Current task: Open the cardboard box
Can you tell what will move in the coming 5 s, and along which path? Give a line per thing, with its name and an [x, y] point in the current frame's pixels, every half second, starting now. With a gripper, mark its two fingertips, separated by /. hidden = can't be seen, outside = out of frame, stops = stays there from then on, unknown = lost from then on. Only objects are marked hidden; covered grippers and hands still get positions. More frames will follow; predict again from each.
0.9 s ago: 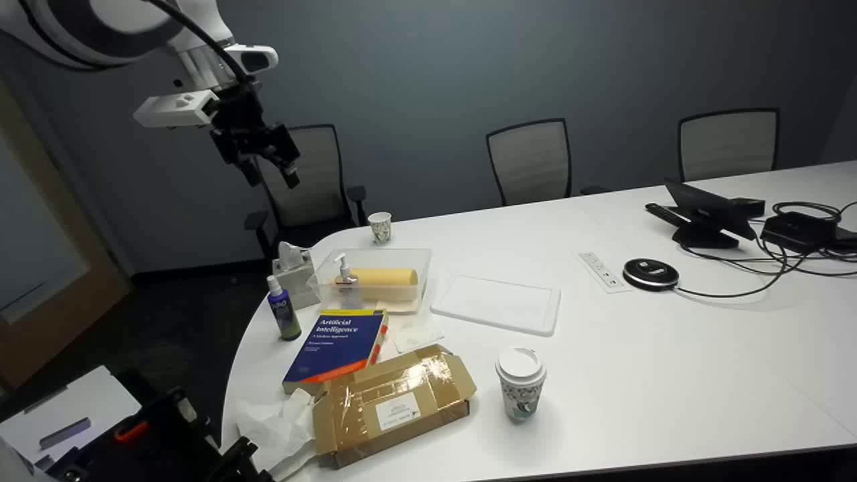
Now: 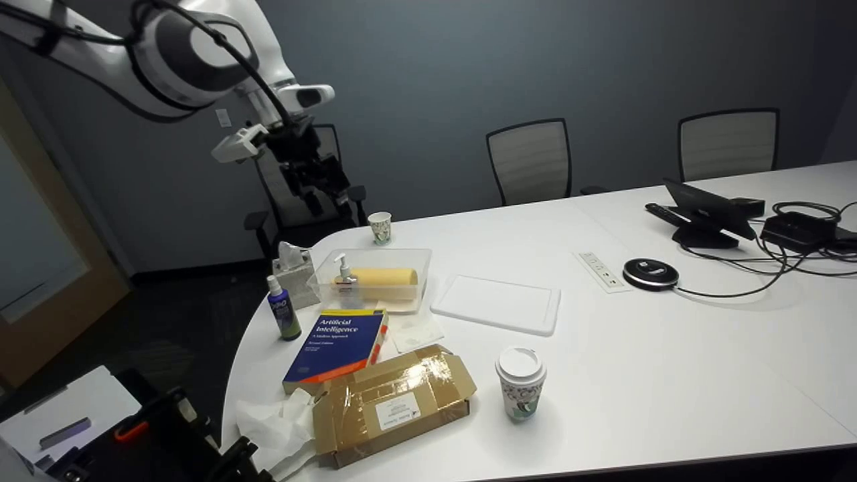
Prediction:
brown cardboard box: [391, 404] [391, 404] [391, 404] [391, 404] [391, 404] [396, 408] [404, 403] [411, 396] [418, 388] [411, 393] [407, 398]
gripper: [347, 214]/[320, 214] [377, 274]/[357, 271] [386, 318]/[370, 317] [393, 346]/[378, 346] [396, 364]/[385, 364] [396, 370]/[392, 370] [405, 357]/[404, 357] [415, 350]/[415, 350] [413, 341]/[412, 340] [408, 348]/[407, 347] [405, 354]/[404, 353]

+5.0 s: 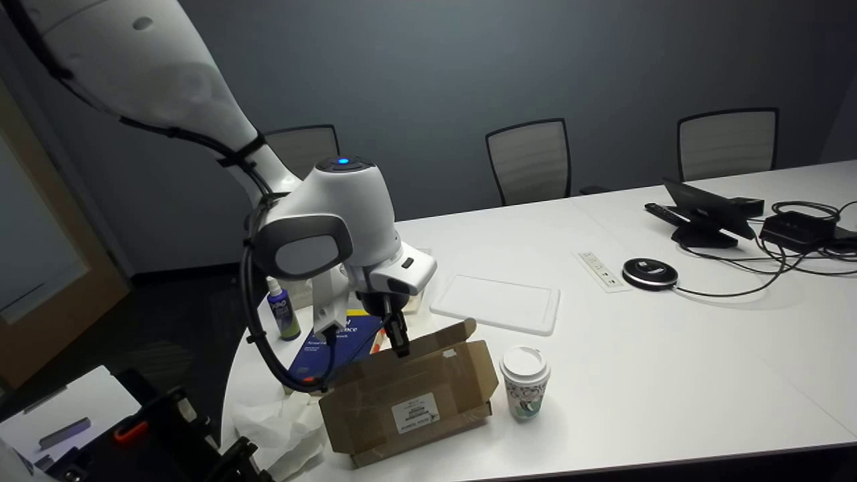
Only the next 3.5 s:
brown cardboard box: [407, 398] [409, 398] [411, 399] [406, 398] [400, 398] [394, 405] stops
gripper: [405, 354]/[404, 353] [410, 357]/[410, 355] [410, 361]/[410, 359] [411, 363]/[410, 362] [404, 359]/[403, 357] [400, 346]/[391, 336] [412, 299]/[390, 282] unknown

